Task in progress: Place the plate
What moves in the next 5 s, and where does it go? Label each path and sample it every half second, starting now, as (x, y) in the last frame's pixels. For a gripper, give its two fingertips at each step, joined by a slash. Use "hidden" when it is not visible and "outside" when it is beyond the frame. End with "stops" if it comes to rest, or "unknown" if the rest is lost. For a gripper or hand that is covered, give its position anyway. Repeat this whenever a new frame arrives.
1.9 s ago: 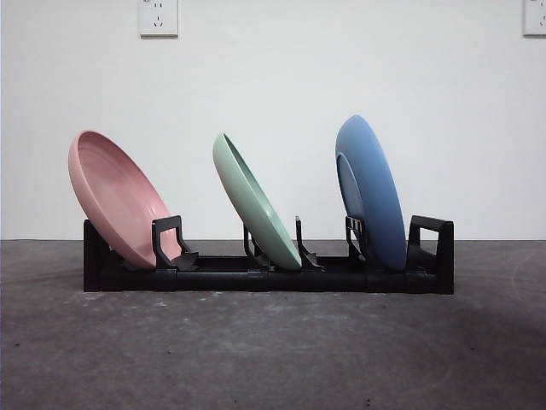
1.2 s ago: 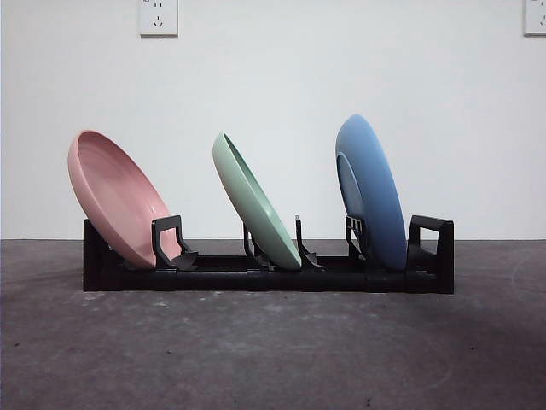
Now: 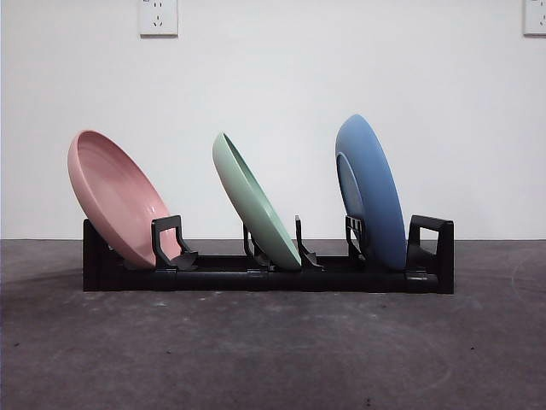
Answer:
blue plate: (371, 192) (371, 192) (371, 192) (371, 192) (367, 190) (361, 129) (378, 56) (423, 42) (388, 162) (297, 274) (266, 314)
right gripper: outside (407, 1)/(445, 14) (362, 51)/(401, 78) (342, 97)/(371, 116) (337, 121)/(354, 123) outside outside (392, 5)/(401, 0) (336, 149)/(347, 133) (231, 290)/(244, 268) (198, 365)/(222, 320)

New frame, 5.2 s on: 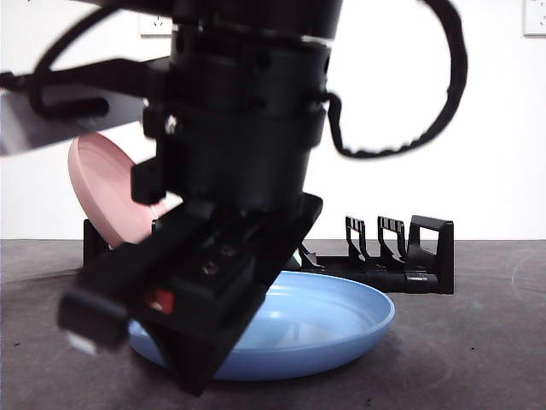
pink plate: (123, 200) (123, 200) (123, 200) (123, 200) (123, 200) (123, 200) (122, 199) (117, 194) (109, 186) (100, 164) (81, 134)
left gripper: outside outside outside (44, 61)/(99, 56) (67, 99)/(116, 113) (77, 131)/(108, 144) (89, 136)/(97, 139) (83, 132)/(89, 134) (73, 126)/(78, 128) (70, 103)/(75, 105) (53, 69)/(58, 71)
right gripper: (194, 393)/(224, 335) (182, 1)/(225, 3) (417, 31)/(455, 50) (442, 42)/(478, 59) stops

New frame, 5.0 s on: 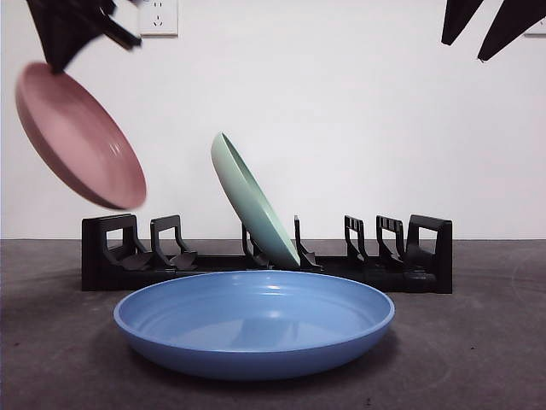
pink plate: (81, 136) (86, 101) (89, 70) (47, 91) (88, 125) (134, 198) (189, 234) (239, 284) (247, 296) (252, 310) (252, 310)
left gripper: (54, 70)/(58, 73) (44, 40)/(48, 43) (39, 10)/(43, 12) outside (0, 82)/(10, 77) (36, 152)/(46, 147) (88, 189)/(97, 185) (134, 233)/(144, 229) (133, 244)/(146, 239) (94, 163)/(121, 155) outside
right gripper: (446, 44)/(482, 60) (449, 44)/(484, 61) (453, 46)/(489, 62) (453, 46)/(489, 62) (453, 46)/(489, 62) (453, 46)/(489, 62) (453, 46)/(489, 62) (453, 46)/(489, 62) (451, 45)/(486, 62) (424, 32)/(459, 53) (317, 51)/(351, 76)

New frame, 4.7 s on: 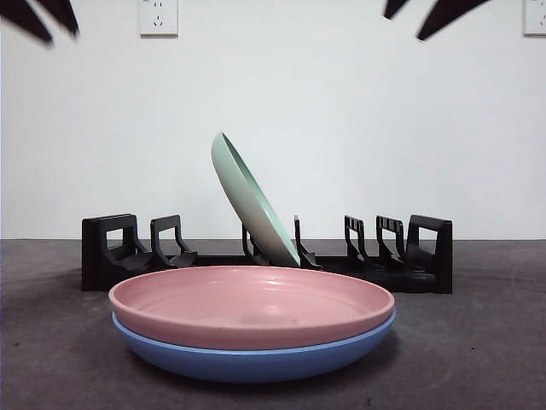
green plate: (256, 202) (256, 202) (256, 202) (255, 203) (243, 159) (258, 109) (267, 91) (255, 160) (253, 251) (246, 287) (248, 293)
right gripper: (387, 17)/(421, 38) (258, 81)/(291, 108) (217, 114)/(248, 138) (205, 139)/(227, 146) (204, 95)/(223, 91) (207, 41)/(223, 34) (194, 28)/(208, 17) (181, 124)/(195, 109) (185, 250)/(198, 232) (180, 317)/(196, 291) (197, 176)/(234, 168)

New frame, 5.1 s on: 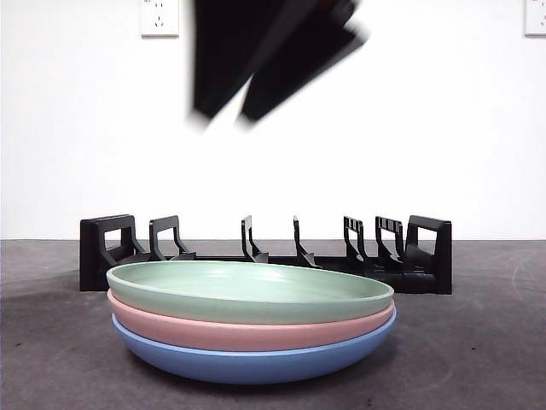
right gripper: (203, 120)/(247, 120) (467, 106)/(501, 101) (513, 93)/(534, 89) (517, 81)/(524, 79) (516, 81)/(523, 79) (516, 80)/(523, 78) (519, 77)/(526, 76) outside outside outside outside

